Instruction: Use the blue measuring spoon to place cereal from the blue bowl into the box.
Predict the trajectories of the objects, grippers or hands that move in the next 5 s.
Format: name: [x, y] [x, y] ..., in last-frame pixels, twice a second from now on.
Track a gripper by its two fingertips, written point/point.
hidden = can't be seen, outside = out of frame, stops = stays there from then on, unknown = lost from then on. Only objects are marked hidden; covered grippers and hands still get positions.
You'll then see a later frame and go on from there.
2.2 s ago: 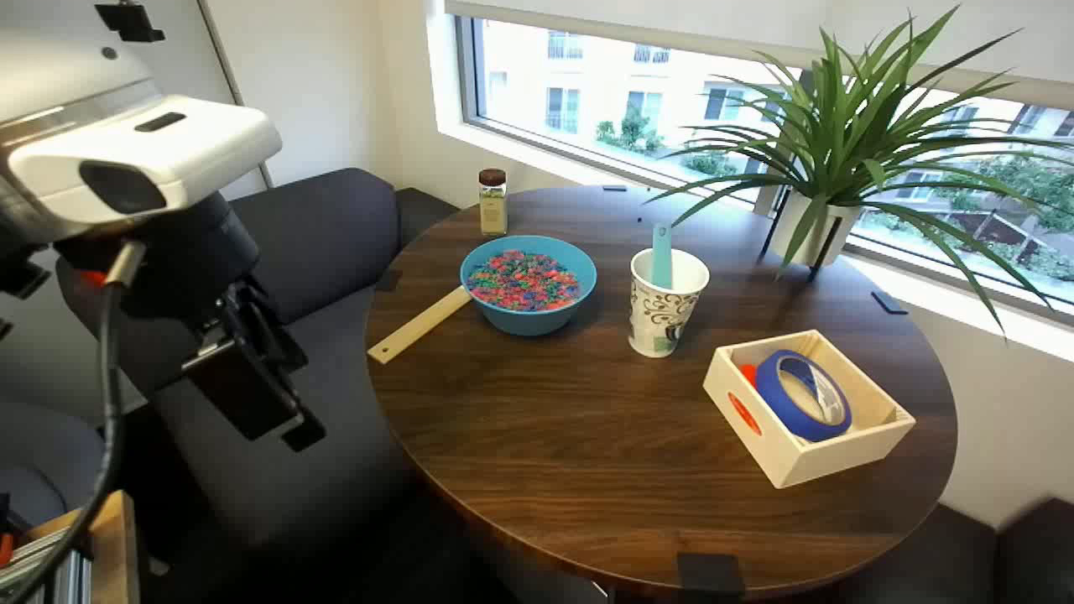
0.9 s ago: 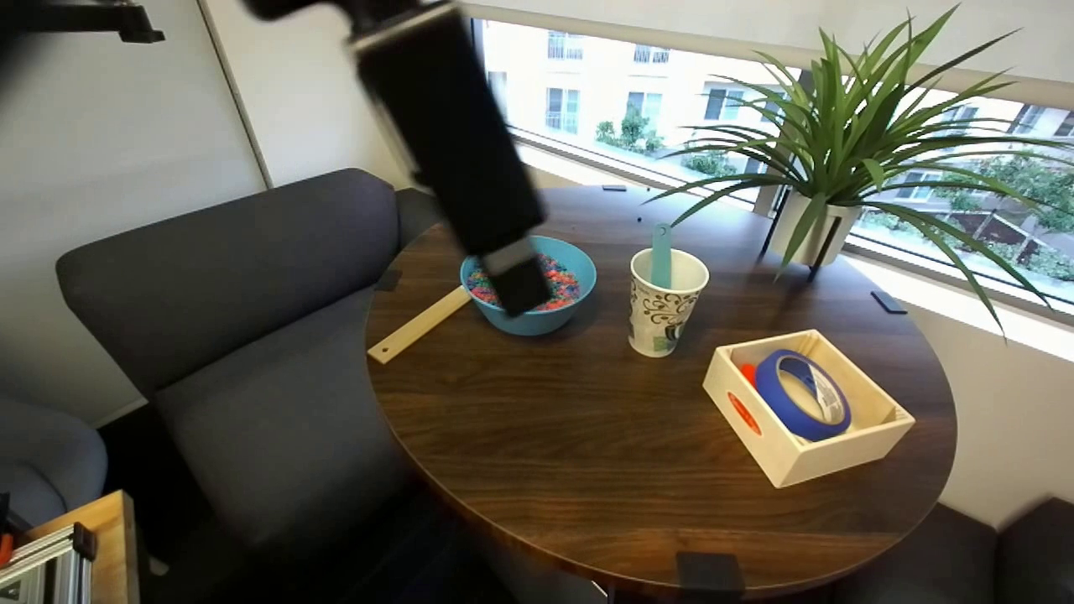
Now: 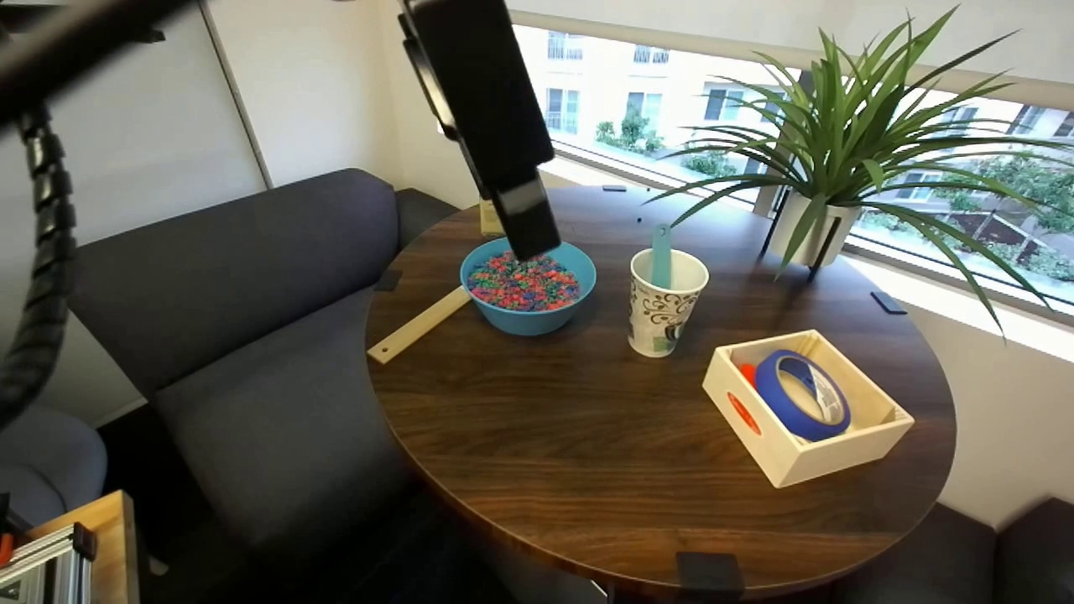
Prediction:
gripper: [542, 249]/[502, 198] [492, 147]/[486, 150] [540, 167]/[528, 164] [591, 171]/[579, 162] [674, 198]/[649, 196] [675, 198]/[646, 194] [674, 232]/[642, 226] [651, 251]/[633, 245] [655, 243]/[635, 236] [673, 244]/[654, 236] [679, 241]/[661, 235]

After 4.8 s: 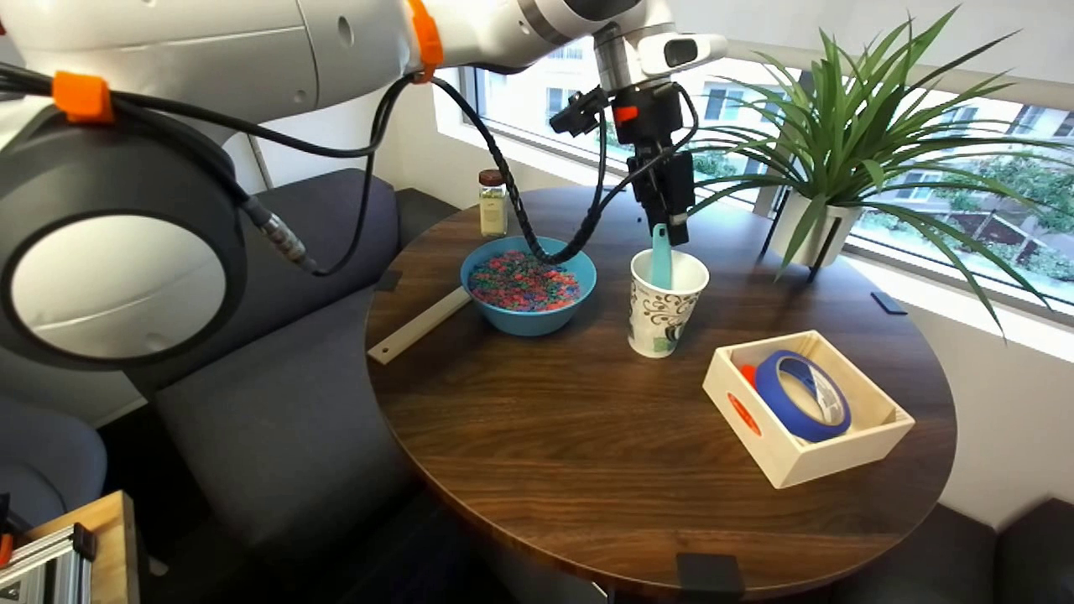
blue measuring spoon: [660, 279] [660, 279] [660, 279] [660, 278] [662, 276] [653, 244] [613, 191] [574, 149] [568, 166] [536, 190] [527, 192]
gripper: [681, 241]/[662, 234] [675, 243]/[659, 238] [670, 248]/[657, 245] [666, 246]/[657, 244] [669, 243]/[666, 243] [661, 194]/[658, 194] [646, 133]/[643, 133] [580, 92]/[577, 91] [569, 117]/[568, 115] [560, 142]/[560, 141] [537, 147]/[537, 145]

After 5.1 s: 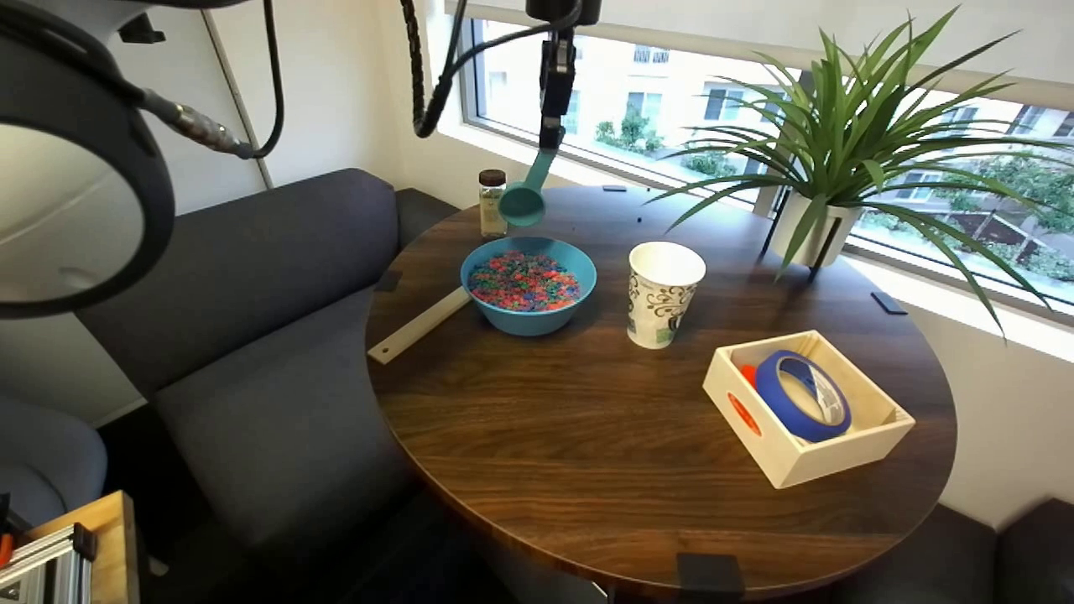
blue measuring spoon: [530, 190] [557, 195] [558, 199] [539, 208] [548, 199] [558, 198] [539, 216] [530, 234] [532, 250] [560, 275] [553, 274]
gripper: [550, 148]/[550, 146] [586, 159]/[584, 156] [591, 161]/[588, 157] [572, 175]/[570, 171] [583, 164]/[581, 161] [589, 164]/[588, 161] [564, 195]/[563, 192] [556, 197]/[555, 194] [565, 226]/[563, 223] [589, 239]/[586, 237] [578, 234]/[575, 233]

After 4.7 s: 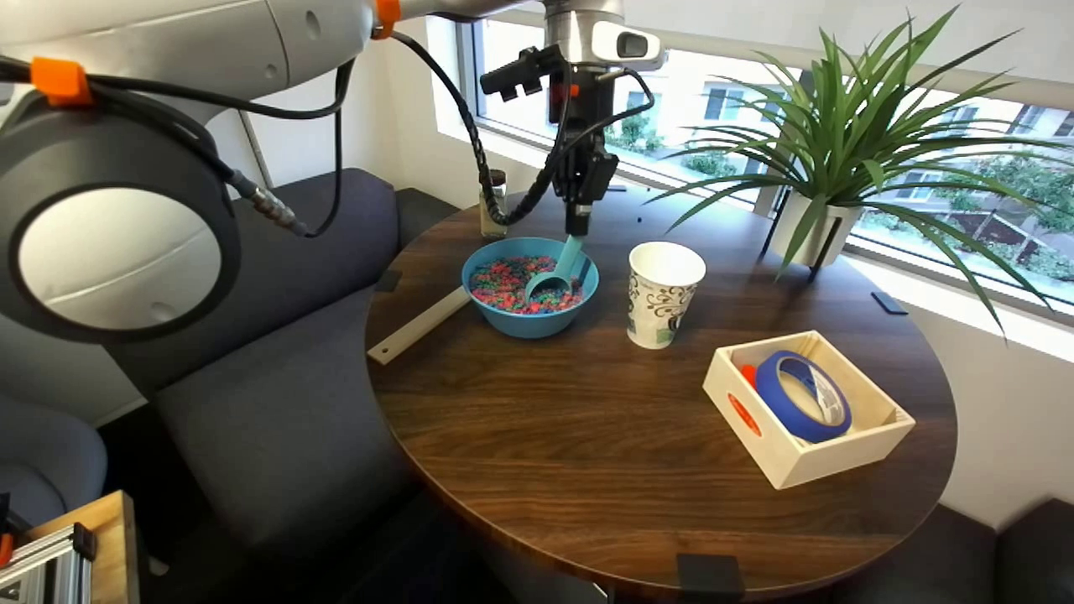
blue measuring spoon: [557, 275] [550, 273] [530, 263] [531, 265] [544, 272] [549, 272] [548, 253] [550, 224] [562, 191] [592, 169] [632, 160]
portion of colorful cereal: [547, 297] [541, 296] [527, 289] [531, 292] [543, 297] [549, 296] [549, 277] [554, 248] [570, 212] [602, 189] [643, 181]
gripper: [581, 235]/[577, 234] [576, 233]/[572, 232] [543, 216]/[540, 217] [540, 219]/[537, 222] [557, 229]/[554, 232] [561, 227]/[558, 231] [552, 205]/[549, 209] [547, 178]/[545, 182] [557, 140]/[554, 146] [592, 109]/[589, 115] [637, 97]/[634, 104]

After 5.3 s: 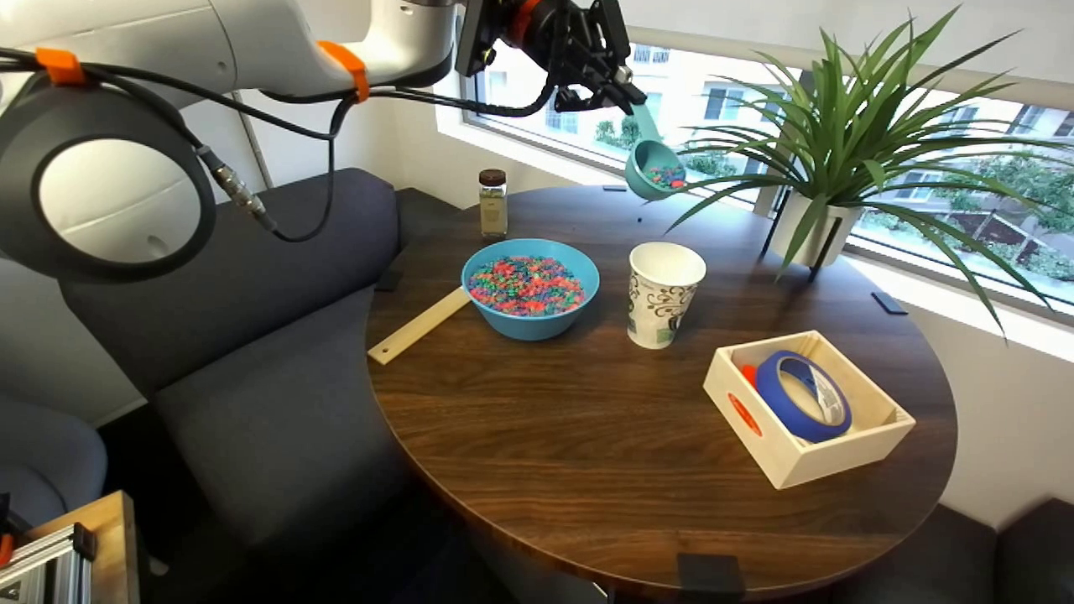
blue measuring spoon: [653, 156] [713, 144] [779, 161] [812, 189] [811, 191] [811, 191] [831, 207] [870, 236] [870, 251] [835, 254] [817, 264]
portion of colorful cereal: [665, 176] [733, 166] [806, 186] [842, 217] [839, 218] [839, 218] [861, 236] [902, 270] [902, 287] [866, 289] [847, 302]
gripper: [641, 97]/[638, 104] [697, 70]/[692, 78] [771, 84]/[764, 93] [793, 117]/[785, 125] [792, 117]/[784, 125] [792, 117]/[783, 126] [795, 118]/[787, 126] [858, 154]/[849, 161] [828, 180]/[818, 186] [811, 181]/[802, 187] [804, 185]/[795, 190]

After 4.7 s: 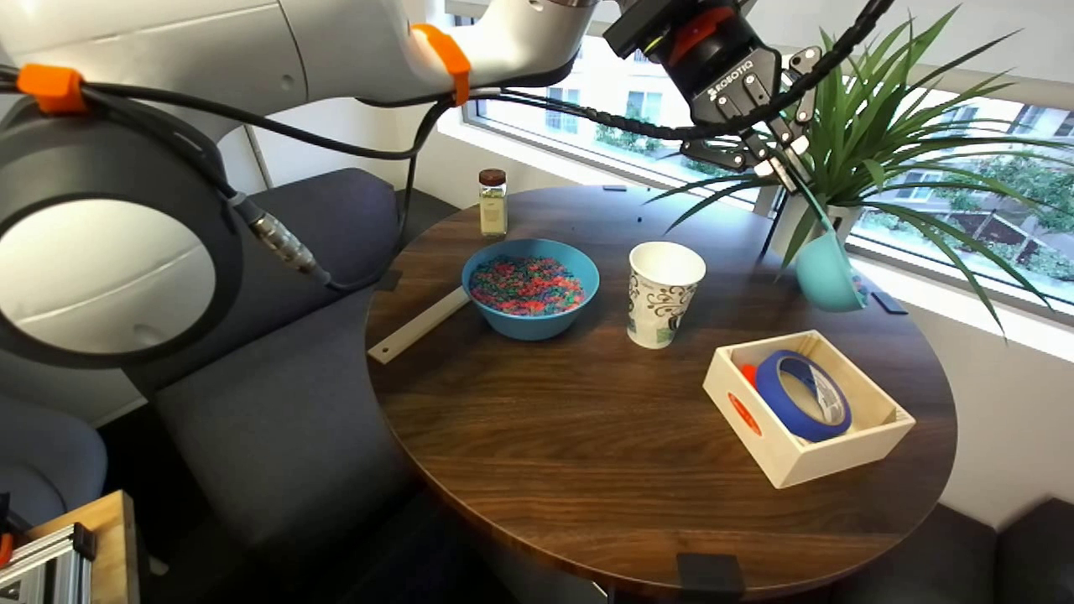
blue measuring spoon: [824, 255] [811, 273] [808, 303] [795, 317] [794, 320] [803, 322] [812, 324] [824, 319] [815, 324] [806, 322] [847, 275]
portion of colorful cereal: [854, 290] [840, 313] [829, 349] [814, 383] [808, 394] stops
gripper: [811, 182]/[802, 187] [796, 194]/[787, 199] [799, 234]/[790, 238] [784, 254]/[776, 257] [771, 258]/[763, 261] [778, 266]/[770, 268] [782, 260]/[776, 262] [786, 258]/[780, 261] [784, 257]/[779, 259] [754, 267]/[749, 269] [802, 215]/[798, 218]

